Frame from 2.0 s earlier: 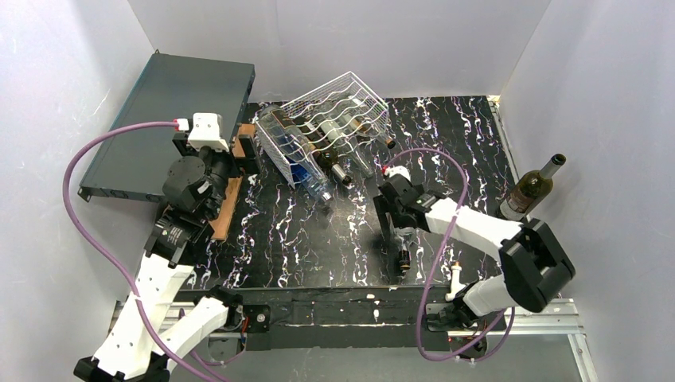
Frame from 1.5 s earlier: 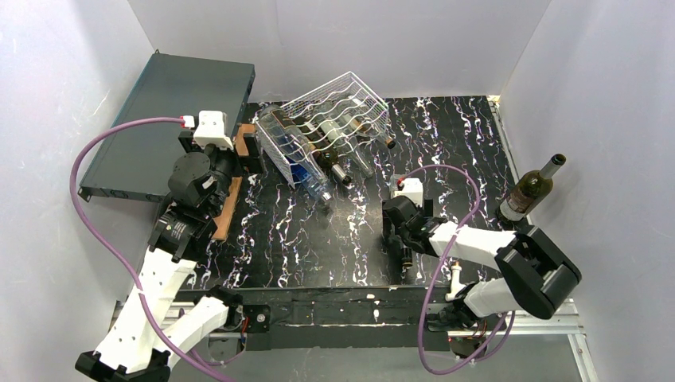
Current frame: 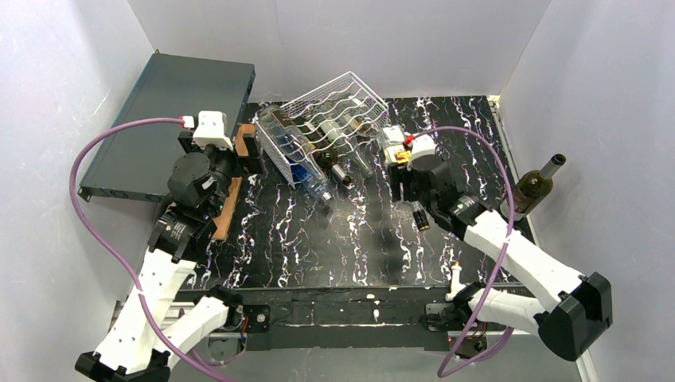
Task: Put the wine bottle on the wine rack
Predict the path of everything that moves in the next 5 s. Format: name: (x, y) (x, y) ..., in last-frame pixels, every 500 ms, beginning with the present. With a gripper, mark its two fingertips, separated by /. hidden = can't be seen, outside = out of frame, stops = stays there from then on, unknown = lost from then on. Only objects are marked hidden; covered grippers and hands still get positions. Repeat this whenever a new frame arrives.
clear square glass bottle: (404, 172) (377, 156) (349, 140) (323, 126) (320, 129) stops
robot's left gripper: (219, 135)/(259, 139) (218, 135)/(258, 139) (219, 135)/(258, 140) (219, 135)/(259, 140) (220, 135)/(260, 140) (220, 135)/(260, 140) (220, 135)/(259, 140) (220, 135)/(260, 141) (224, 135)/(263, 141) (239, 137)/(277, 145) (255, 140)/(292, 151)
robot's right gripper: (391, 182)/(416, 177) (348, 158)/(369, 150) (322, 134)/(341, 128) (312, 133)/(329, 129) (308, 134)/(325, 130) (303, 124)/(323, 117) (317, 111)/(341, 104) (375, 154)/(405, 146) (421, 149)/(455, 149) (476, 124)/(514, 133) (547, 135)/(582, 153)

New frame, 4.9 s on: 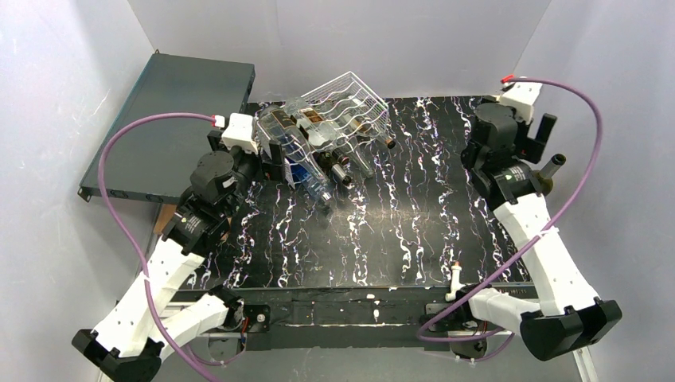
dark green wine bottle: (529, 191) (529, 191) (529, 190) (529, 189) (500, 176) (443, 168) (405, 188) (406, 216) stops
robot's left gripper: (248, 139)/(285, 149) (261, 143)/(297, 154) (260, 142)/(296, 154) (260, 142)/(296, 153) (257, 141)/(294, 153) (250, 139)/(288, 151) stops
robot's right gripper: (507, 122)/(545, 137) (555, 144)/(589, 165) (550, 149)/(575, 165) (545, 156)/(555, 162) (504, 142)/(516, 145) (399, 152)/(407, 144) (362, 199)/(364, 189) (363, 233)/(361, 224) (363, 233)/(361, 224) (363, 237)/(360, 215) (353, 237)/(362, 209)

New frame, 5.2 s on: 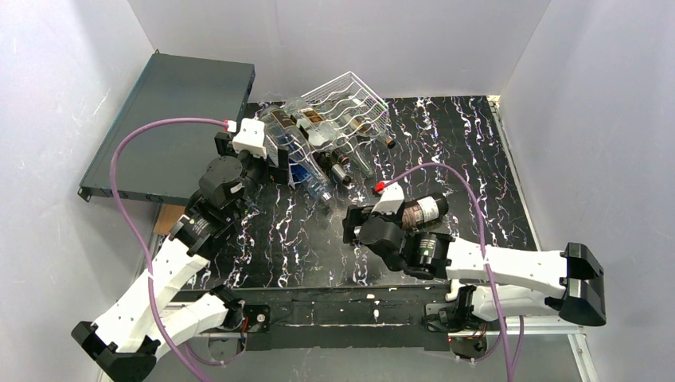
dark green wine bottle: (406, 216) (406, 216) (406, 216) (406, 216) (408, 213) (414, 204) (421, 201) (425, 195) (430, 177) (415, 154) (386, 128)
robot's right gripper: (344, 220)/(375, 217) (368, 213)/(390, 235) (360, 217)/(379, 240) (364, 217)/(380, 238) (378, 226)/(389, 238) (395, 230)/(413, 239) (405, 233)/(416, 238) (414, 228)/(425, 232) (422, 213)/(434, 216) (402, 185)/(415, 184) (382, 160)/(393, 158)

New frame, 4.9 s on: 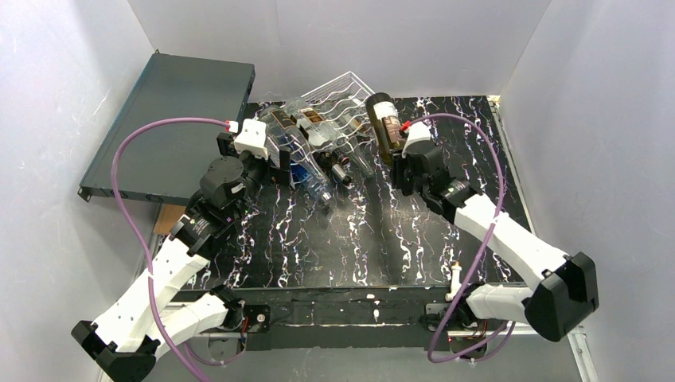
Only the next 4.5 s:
dark green wine bottle: (388, 130) (366, 112) (341, 103) (336, 107) (333, 110) (334, 112) (337, 113) stops
robot's left gripper: (253, 141)/(290, 153) (253, 141)/(290, 153) (254, 141)/(291, 153) (254, 141)/(291, 153) (254, 141)/(291, 153) (254, 141)/(291, 153) (254, 141)/(291, 153) (254, 141)/(291, 153) (219, 137)/(261, 145) (156, 147)/(202, 150)
robot's right gripper: (391, 172)/(403, 170) (370, 148)/(380, 146) (349, 135)/(359, 132) (344, 136)/(352, 134) (345, 141)/(353, 138) (343, 140)/(355, 136) (342, 139)/(358, 134) (346, 121)/(372, 113) (411, 114)/(447, 109) (498, 124)/(547, 127)

